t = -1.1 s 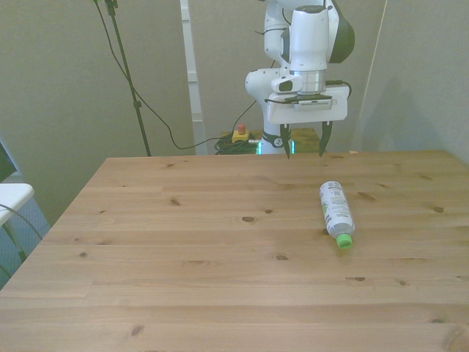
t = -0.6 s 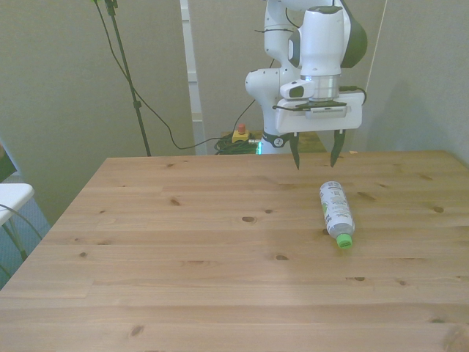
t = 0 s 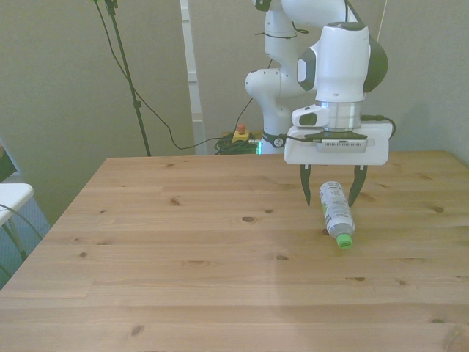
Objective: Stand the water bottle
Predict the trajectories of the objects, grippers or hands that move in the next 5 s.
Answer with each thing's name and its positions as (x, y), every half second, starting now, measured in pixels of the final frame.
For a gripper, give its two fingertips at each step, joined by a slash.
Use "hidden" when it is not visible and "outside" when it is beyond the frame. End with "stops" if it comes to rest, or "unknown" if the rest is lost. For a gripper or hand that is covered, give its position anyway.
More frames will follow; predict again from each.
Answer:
white water bottle with green cap: (336, 213) (336, 213) (336, 213) (336, 213) (336, 213) (335, 212) (338, 207) (344, 193) (332, 181) (312, 196) (310, 211)
robot gripper: (309, 206)/(349, 208) (322, 230)/(364, 232) (321, 243)/(363, 246) (323, 247)/(362, 250) (329, 248)/(354, 250) (332, 247)/(350, 248) (337, 229)/(356, 230) (348, 187)/(368, 189) (336, 162)/(356, 167) (311, 173)/(331, 178) (304, 187)/(325, 191)

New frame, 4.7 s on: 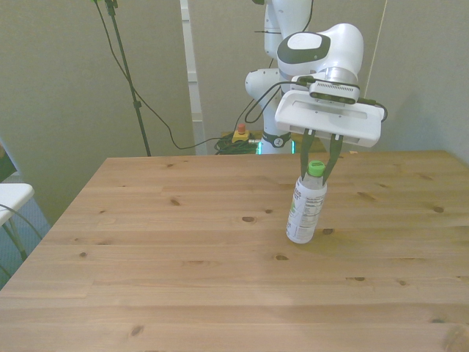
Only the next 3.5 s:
white water bottle with green cap: (306, 205) (312, 215) (310, 214) stops
robot gripper: (303, 180)/(323, 185) (306, 191)/(326, 194) (296, 191)/(324, 196) (286, 191)/(323, 198) (295, 174)/(337, 179) (308, 153)/(356, 155) (328, 136)/(372, 136) (278, 101)/(318, 98)

